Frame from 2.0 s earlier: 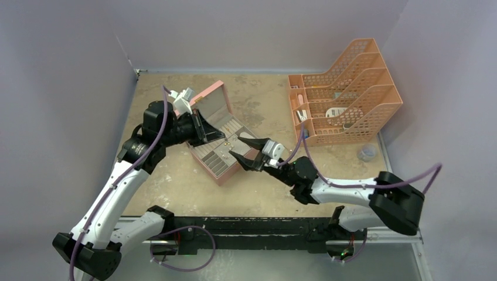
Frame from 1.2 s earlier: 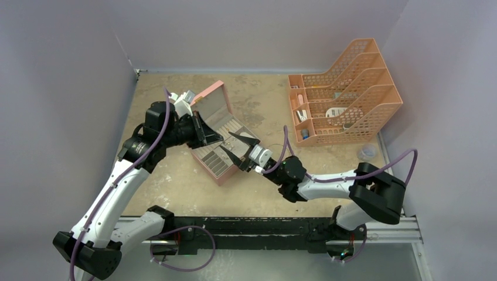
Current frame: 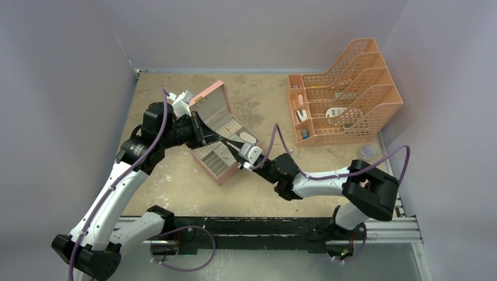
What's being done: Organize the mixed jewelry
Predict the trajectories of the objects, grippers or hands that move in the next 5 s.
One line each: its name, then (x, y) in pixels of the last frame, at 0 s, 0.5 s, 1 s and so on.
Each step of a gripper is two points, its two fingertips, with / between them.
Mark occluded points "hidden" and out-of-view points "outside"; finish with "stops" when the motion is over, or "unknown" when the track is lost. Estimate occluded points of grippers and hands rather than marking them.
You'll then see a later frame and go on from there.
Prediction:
small stud earring: (222, 140) (221, 145) (227, 155) (233, 169) (238, 180) (232, 167) hidden hidden hidden (233, 151) (232, 151)
robot's left gripper: (221, 137)/(222, 137) (214, 135)/(221, 133) (210, 126)/(217, 127) (219, 140)/(223, 144) (228, 158)/(225, 167) (223, 136)/(226, 141) (222, 149)/(228, 145) (213, 145)/(219, 141) (225, 149)/(230, 146) (229, 149)/(232, 148) (231, 149)/(231, 149)
robot's right gripper: (220, 138)/(221, 138) (222, 144)/(222, 144) (227, 151)/(227, 151) (233, 173)/(233, 173) (242, 186)/(242, 186) (231, 170)/(231, 170) (233, 157)/(233, 157) (237, 156)/(237, 156) (236, 148)/(236, 148) (233, 152)/(233, 152) (232, 153)/(232, 153)

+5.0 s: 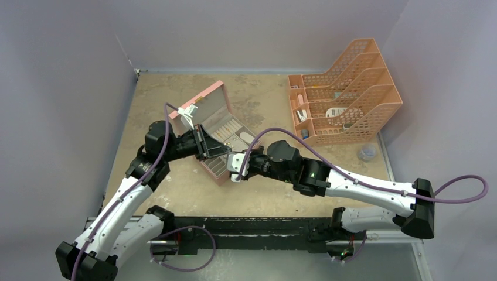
robot's left gripper: (231, 149)/(231, 149) (230, 149)/(231, 149) (230, 147)/(230, 147) (227, 141)/(228, 140) (228, 142)/(228, 141) (228, 142)/(229, 141) (228, 142)/(229, 142) (228, 142)/(229, 142) (228, 143)/(228, 142) (221, 145)/(225, 136) (180, 132)/(189, 125)
robot's right gripper: (231, 153)/(231, 153) (230, 163)/(232, 150) (236, 161)/(241, 149) (229, 157)/(236, 145) (226, 154)/(233, 145) (226, 149)/(230, 145) stops

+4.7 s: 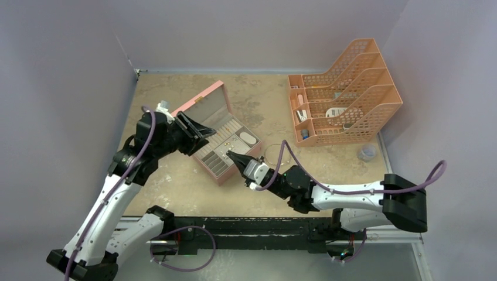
robot's left gripper: (208, 139)/(214, 131) (165, 130)/(175, 123) (163, 138)/(174, 132) stops

